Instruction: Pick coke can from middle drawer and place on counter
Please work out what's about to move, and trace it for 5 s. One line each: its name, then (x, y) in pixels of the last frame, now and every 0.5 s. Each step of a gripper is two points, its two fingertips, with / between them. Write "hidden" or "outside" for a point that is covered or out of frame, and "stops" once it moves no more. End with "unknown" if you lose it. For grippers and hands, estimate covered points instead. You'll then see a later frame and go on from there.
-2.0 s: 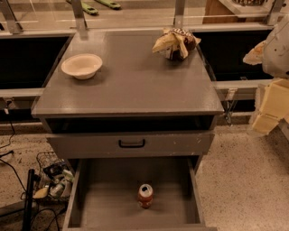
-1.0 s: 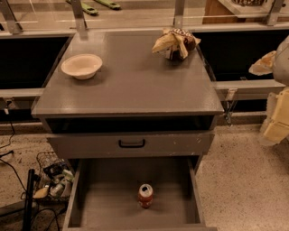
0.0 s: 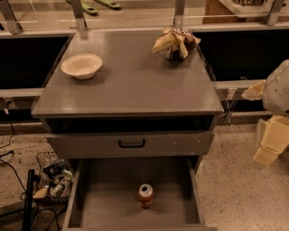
robot gripper: (241, 96)/(257, 166) (233, 115)/(248, 183) (232, 115)/(247, 185) (227, 131)/(236, 196) (224, 137)/(229, 200) (220, 144)/(227, 203) (212, 158)/(229, 211) (209, 164)/(230, 213) (203, 166)/(227, 212) (197, 167)/(225, 211) (197, 167)/(226, 209)

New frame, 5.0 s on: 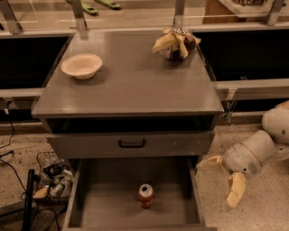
robot gripper: (197, 167)/(226, 209) (205, 165)/(236, 207) (213, 165)/(244, 206) (213, 169)/(242, 204) (209, 169)/(237, 203) (199, 169)/(225, 201) (189, 170)/(216, 202) (191, 169)/(213, 205) (195, 169)/(212, 208) (192, 170)/(207, 208) (184, 173)/(194, 209)

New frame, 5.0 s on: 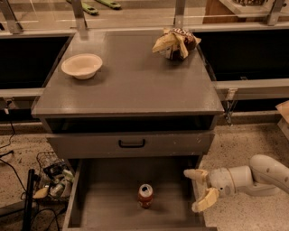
robot gripper: (184, 173)/(194, 209) (181, 173)/(189, 210) (177, 174)/(185, 212) (172, 175)/(178, 212) (169, 175)/(173, 212) (165, 175)/(168, 210) (156, 174)/(158, 208) (155, 173)/(154, 208) (154, 173)/(151, 206) (154, 173)/(149, 206) (154, 173)/(148, 206)

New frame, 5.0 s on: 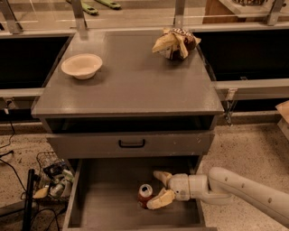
robot gripper: (154, 173)/(148, 206) (154, 174)/(144, 207) (154, 174)/(142, 208) (150, 178)/(137, 209) (148, 175)/(134, 203) (148, 179)/(134, 206) (148, 180)/(134, 208) (142, 186)/(134, 201) (140, 188)/(135, 199) (140, 188)/(135, 198) (140, 186)/(135, 196)

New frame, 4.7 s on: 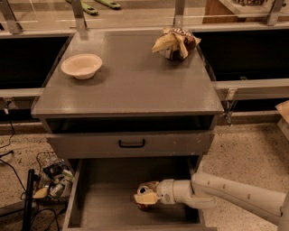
red coke can: (144, 198) (144, 196) (144, 195) (148, 188) (156, 186) (165, 185) (167, 182) (168, 173) (173, 160) (176, 154) (177, 151)
robot gripper: (140, 188)/(135, 198) (140, 185)/(135, 195) (140, 183)/(135, 192) (144, 175)/(139, 185) (151, 171)/(146, 183) (160, 170)/(155, 183) (162, 167)/(157, 179) (163, 157)/(158, 170) (168, 144)/(162, 157) (171, 137)/(165, 151) (171, 134)/(165, 148)

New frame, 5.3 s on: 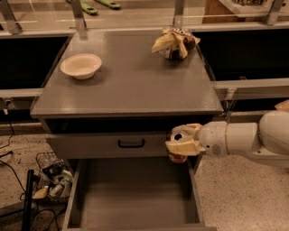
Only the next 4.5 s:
red coke can: (179, 147) (183, 139) (189, 130) (190, 127) (192, 125) (196, 125) (198, 125) (200, 112) (198, 100) (190, 89)
robot gripper: (173, 131)/(166, 144) (177, 122)/(170, 137) (182, 112)/(176, 127) (182, 110)/(177, 123) (184, 108)/(180, 121) (187, 106)/(184, 121) (189, 106)/(186, 120) (191, 92)/(188, 107) (190, 80)/(186, 95) (181, 72)/(178, 84)

